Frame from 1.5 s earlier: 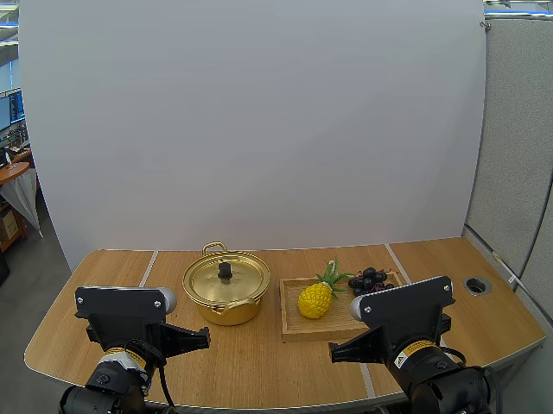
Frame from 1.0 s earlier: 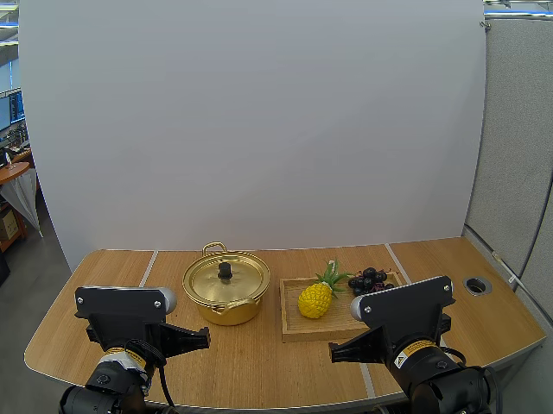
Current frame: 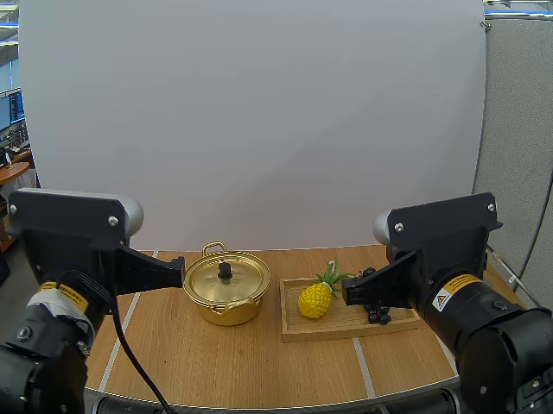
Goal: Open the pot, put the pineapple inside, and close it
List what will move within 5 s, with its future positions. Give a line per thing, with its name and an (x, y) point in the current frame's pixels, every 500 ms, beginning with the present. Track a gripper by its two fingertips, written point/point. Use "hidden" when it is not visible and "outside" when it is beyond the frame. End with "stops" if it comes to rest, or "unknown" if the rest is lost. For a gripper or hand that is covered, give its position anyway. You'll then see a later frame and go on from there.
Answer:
gold pot lid with black knob: (226, 278) (226, 278) (226, 278) (226, 278) (226, 278) (226, 278) (226, 278) (226, 260) (219, 201) (206, 118) (194, 35)
robot's left gripper: (127, 220)/(127, 220) (141, 217)/(141, 217) (155, 232)/(175, 233) (170, 238)/(206, 254) (213, 245)/(240, 262) (216, 255)/(241, 271) (224, 263)/(233, 269) (223, 255)/(233, 261) (199, 135)/(211, 143) (181, 24)/(196, 31) outside/(193, 4)
robot's right gripper: (391, 252)/(391, 252) (376, 248)/(376, 248) (359, 264)/(371, 263) (342, 266)/(387, 261) (342, 265)/(387, 260) (342, 265)/(387, 260) (342, 265)/(387, 260) (342, 265)/(387, 260) (341, 265)/(386, 260) (332, 262)/(377, 261) (325, 268)/(368, 275)

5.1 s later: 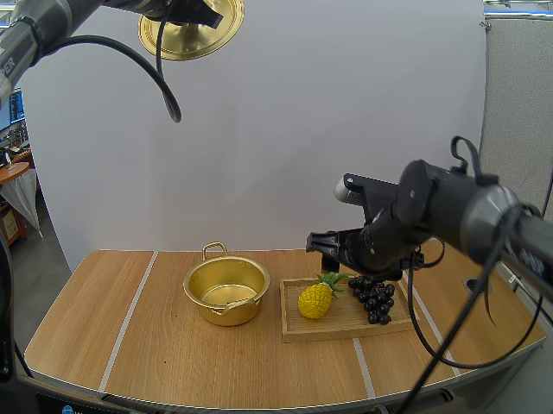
yellow toy pineapple: (320, 293) (320, 293) (320, 293) (320, 293) (320, 293) (320, 293) (320, 293) (320, 293) (262, 233) (231, 259) (227, 274)
robot's right gripper: (323, 262)/(366, 271) (297, 256)/(341, 263) (303, 272)/(343, 285) (302, 276)/(336, 293) (304, 284)/(336, 301) (301, 299)/(333, 315) (302, 303)/(330, 316) (301, 301)/(329, 315) (231, 245)/(264, 242) (213, 281)/(244, 271) (218, 301)/(247, 290)

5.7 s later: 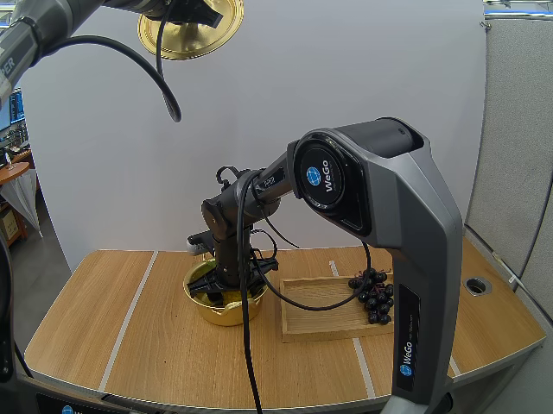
gold pot lid with black knob: (191, 18) (191, 18) (191, 18) (191, 18) (191, 18) (191, 18) (191, 18) (191, 29) (194, 53) (207, 130) (219, 207)
robot's left gripper: outside/(192, 3) outside/(192, 3) outside/(192, 3) outside/(192, 3) outside/(192, 3) outside/(192, 3) outside/(192, 3) outside/(192, 3) (187, 48)/(201, 56) (208, 154)/(217, 162) (221, 230)/(228, 238)
robot's right gripper: (219, 308)/(250, 298) (212, 279)/(248, 269) (220, 226)/(262, 216) (255, 230)/(302, 216) (287, 245)/(299, 242) (297, 248)/(297, 248) (297, 243)/(297, 243) (286, 233)/(286, 233) (281, 235)/(281, 235) stops

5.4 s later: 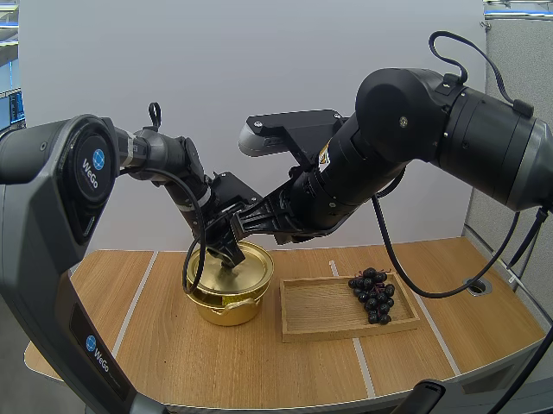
robot's left gripper: (229, 251)/(236, 259) (219, 258)/(226, 266) (224, 261)/(232, 268) (225, 263)/(233, 270) (217, 244)/(236, 264) (189, 166)/(212, 194) (156, 107)/(180, 126) (149, 122)/(149, 122) (102, 114)/(102, 114) (97, 136)/(97, 136) (126, 188)/(126, 188)
robot's right gripper: (280, 234)/(280, 234) (280, 234)/(280, 234) (280, 234)/(280, 234) (280, 234)/(280, 234) (280, 234)/(280, 234) (281, 233)/(281, 233) (308, 197)/(308, 197) (364, 168)/(364, 168) (411, 154)/(411, 154) (444, 135)/(444, 135) (400, 206)/(400, 206)

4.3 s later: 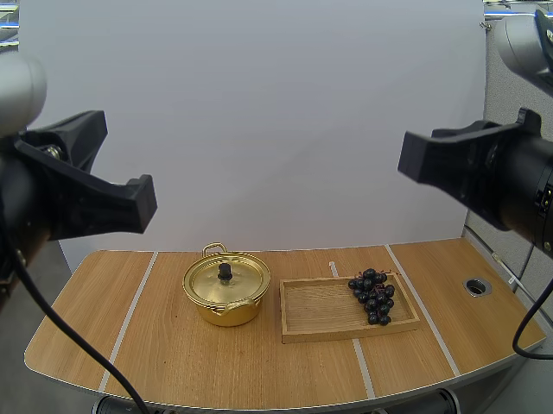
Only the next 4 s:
robot's left gripper: (92, 120)/(92, 120) (115, 168)/(116, 168) (142, 215)/(142, 215) (163, 275)/(163, 275) (170, 302)/(170, 302) stops
robot's right gripper: (434, 147)/(434, 147) (411, 188)/(411, 188) (381, 237)/(381, 237) (372, 289)/(372, 289) (372, 317)/(372, 317) stops

